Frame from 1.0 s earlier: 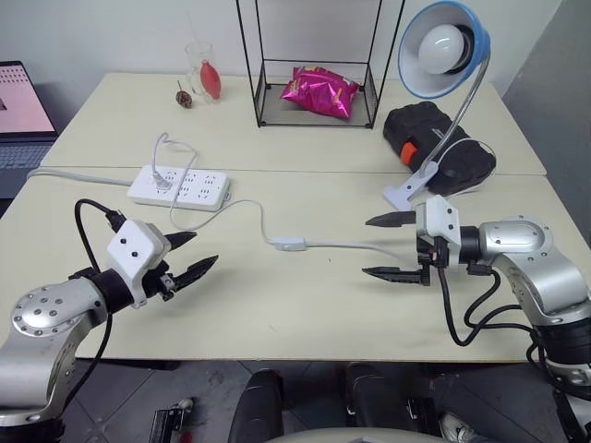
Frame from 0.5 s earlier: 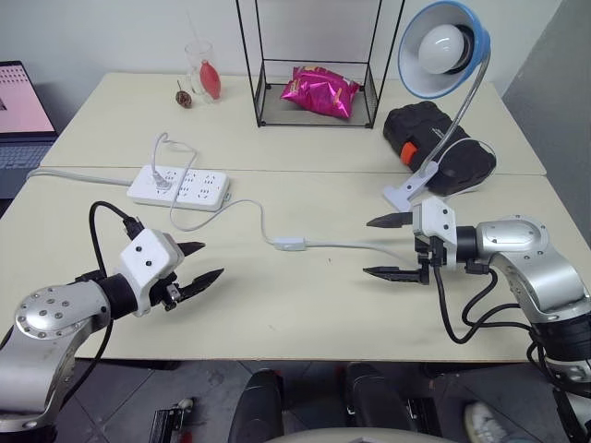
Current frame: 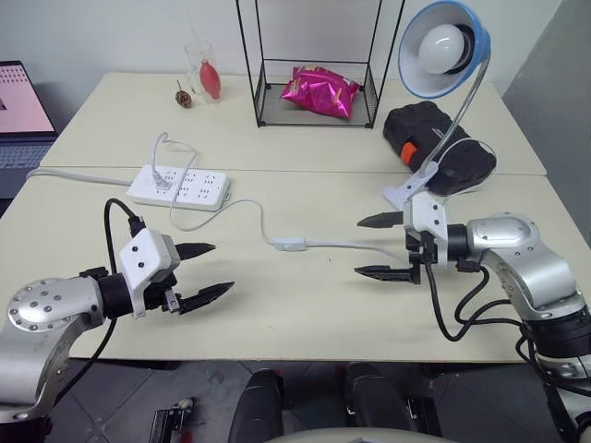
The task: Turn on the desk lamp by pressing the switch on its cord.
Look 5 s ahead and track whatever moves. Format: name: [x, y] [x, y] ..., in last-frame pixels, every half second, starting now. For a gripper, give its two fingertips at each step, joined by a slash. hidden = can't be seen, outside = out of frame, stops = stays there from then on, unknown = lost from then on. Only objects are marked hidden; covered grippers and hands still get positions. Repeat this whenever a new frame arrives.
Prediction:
white inline cord switch: [290, 244] [286, 244] [287, 244] [284, 247] [280, 249] [276, 250] [276, 252] [276, 254] [275, 254] [277, 252] [270, 255]
left gripper: [216, 247]/[235, 282] [208, 246]/[228, 287] [205, 251]/[224, 293] [204, 253]/[223, 295] [221, 246]/[238, 289] [255, 233]/[269, 278] [263, 232]/[275, 273] [269, 231]/[281, 269] [275, 246]/[280, 264] [278, 249]/[281, 262] [276, 239]/[282, 266]
right gripper: [356, 223]/[354, 269] [308, 222]/[301, 262] [295, 232]/[288, 266] [293, 240]/[289, 257] [289, 244]/[287, 255] [285, 244]/[283, 256] [286, 247]/[284, 259] [286, 248]/[284, 261] [286, 248]/[284, 260] [287, 247]/[286, 259] [281, 249]/[279, 262]

